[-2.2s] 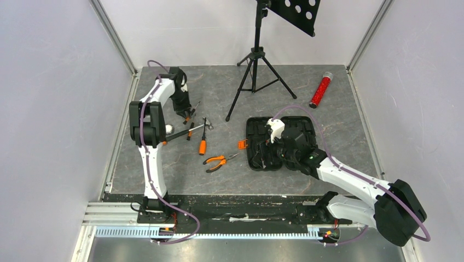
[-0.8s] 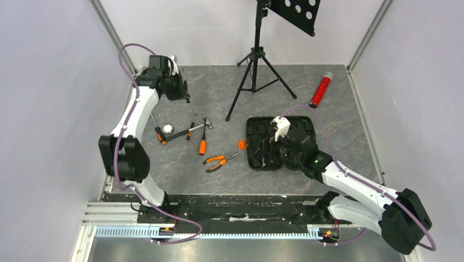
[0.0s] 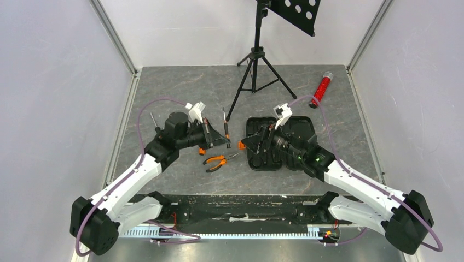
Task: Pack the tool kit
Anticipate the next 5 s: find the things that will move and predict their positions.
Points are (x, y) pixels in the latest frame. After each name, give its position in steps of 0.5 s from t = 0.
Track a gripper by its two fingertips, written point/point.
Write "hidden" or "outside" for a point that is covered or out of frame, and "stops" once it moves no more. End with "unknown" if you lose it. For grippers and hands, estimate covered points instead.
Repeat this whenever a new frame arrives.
small black and orange screwdriver: (226, 129) (236, 137) (239, 138) (266, 140) (306, 143) (313, 146) stops
robot's left gripper: (229, 140)/(229, 140) (239, 149)/(239, 149) (242, 151)/(242, 151) (227, 145)/(239, 145) (177, 123)/(199, 122) (166, 129)/(188, 128) stops
robot's right gripper: (242, 140)/(254, 134) (234, 139)/(243, 135) (237, 136)/(237, 136) (265, 134)/(265, 134) (306, 139)/(306, 139) (313, 147)/(313, 147) (309, 149)/(316, 148) (312, 149)/(315, 148) (313, 152)/(313, 152) stops

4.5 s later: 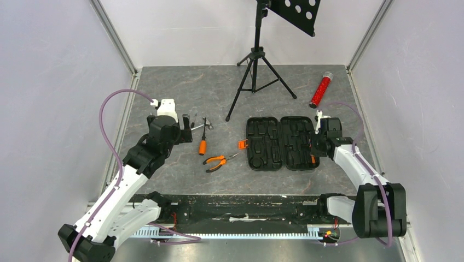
small black and orange screwdriver: (191, 127) (191, 127) (191, 127) (191, 127) (191, 127) (191, 127) (182, 116) hidden hidden hidden (197, 109)
black-handled claw hammer: (188, 131) (188, 131) (188, 131) (188, 131) (188, 131) (188, 132) (180, 119) (181, 114) (181, 113) (175, 121) (174, 122)
robot's left gripper: (166, 129)/(188, 128) (164, 128)/(186, 127) (173, 127)/(193, 127) (182, 118)/(196, 117) (187, 126)/(196, 126) (192, 127)/(192, 127) (182, 114)/(182, 114) (170, 98)/(170, 98) (163, 89)/(163, 89) (160, 79)/(160, 79) (192, 103)/(192, 103)
robot's right gripper: (312, 153)/(312, 153) (312, 152)/(312, 152) (300, 128)/(313, 129) (294, 133)/(309, 132) (290, 135)/(305, 132) (290, 136)/(305, 133) (290, 137)/(305, 134) (290, 137)/(306, 134) (290, 138)/(306, 135) (290, 139)/(305, 136) (286, 139)/(299, 135)

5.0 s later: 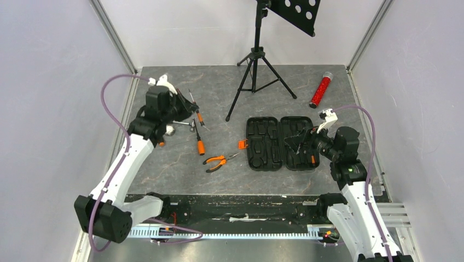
small black and orange screwdriver: (197, 109) (232, 127) (244, 133) (246, 134) (246, 133) (264, 135) (299, 143) (304, 147) stops
robot's left gripper: (197, 107)/(197, 107) (232, 125)/(232, 125) (246, 132)/(246, 132) (247, 134)/(247, 134) (245, 133)/(248, 132) (217, 123)/(232, 121) (166, 121)/(186, 118) (159, 124)/(179, 121) stops
robot's right gripper: (285, 139)/(297, 134) (269, 140)/(275, 135) (248, 149)/(253, 145) (245, 146)/(248, 143) (247, 143)/(247, 143) (266, 139)/(266, 139) (301, 148)/(301, 148) (307, 154)/(307, 154) stops

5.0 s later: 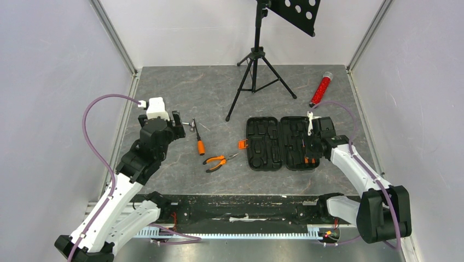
robot's right gripper: (306, 155)/(306, 155) (305, 157)/(305, 157) (303, 157)/(303, 157) (305, 144)/(305, 144) (306, 154)/(306, 154) (306, 157)/(306, 157) (305, 157)/(305, 157) (305, 157)/(305, 157) (302, 146)/(303, 146) stops

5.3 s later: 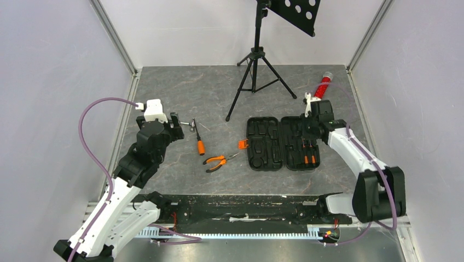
large orange-handled screwdriver: (199, 138) (199, 138) (199, 138) (199, 138) (199, 138) (202, 136) (225, 135) (249, 135) (262, 137) (275, 139) (287, 142)
robot's left gripper: (158, 124)/(178, 121) (167, 124)/(187, 123) (185, 135)/(203, 134) (189, 142)/(206, 139) (194, 145)/(206, 142) (201, 144)/(205, 143) (222, 136)/(225, 135) (249, 144)/(251, 145) (256, 152)/(259, 153) (255, 153)/(260, 154) (202, 121)/(218, 118)
robot's right gripper: (301, 135)/(303, 135) (292, 128)/(308, 126) (282, 141)/(299, 137) (280, 145)/(295, 141) (277, 145)/(292, 140) (276, 145)/(291, 141) (272, 144)/(283, 140) (260, 144)/(266, 141) (254, 143)/(258, 140) (256, 141)/(256, 141) (284, 137)/(284, 137)

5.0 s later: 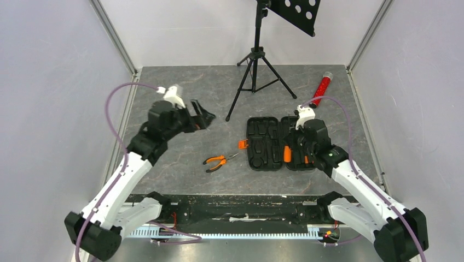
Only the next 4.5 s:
large orange-handled screwdriver: (288, 142) (290, 146) (291, 149) stops
robot's left gripper: (198, 119)/(215, 116) (163, 126)/(183, 122) (161, 126)/(181, 122) (161, 126)/(181, 122) (161, 126)/(181, 122) (161, 126)/(181, 122) (161, 127)/(181, 122) (161, 127)/(181, 122) (160, 127)/(181, 122) (173, 127)/(192, 125)
robot's right gripper: (286, 137)/(286, 137) (292, 143)/(293, 143) (288, 145)/(291, 144) (289, 144)/(292, 144) (289, 152)/(291, 151) (292, 147)/(295, 146) (292, 142)/(292, 142) stops

